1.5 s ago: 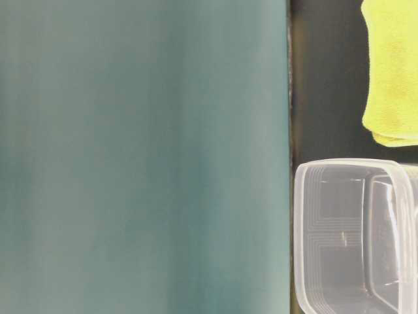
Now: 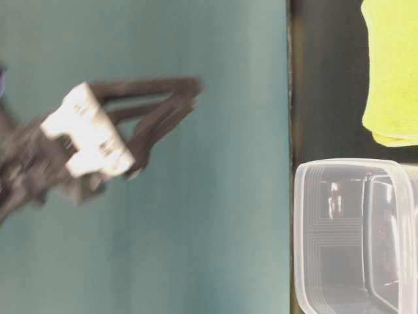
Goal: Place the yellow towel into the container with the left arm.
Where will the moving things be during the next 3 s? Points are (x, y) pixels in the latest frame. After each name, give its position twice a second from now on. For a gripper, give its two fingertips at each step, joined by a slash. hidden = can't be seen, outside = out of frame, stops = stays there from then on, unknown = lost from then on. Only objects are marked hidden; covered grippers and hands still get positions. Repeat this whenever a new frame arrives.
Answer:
yellow towel: (394, 69) (394, 69) (396, 69) (356, 54) (238, 178) (263, 222) (316, 249)
black robot gripper: (201, 85)/(195, 105) (384, 49)/(383, 59) (417, 51)/(417, 61) (334, 35)/(333, 44) (212, 183)/(210, 189) (236, 237)/(235, 243) (291, 270)/(289, 277)

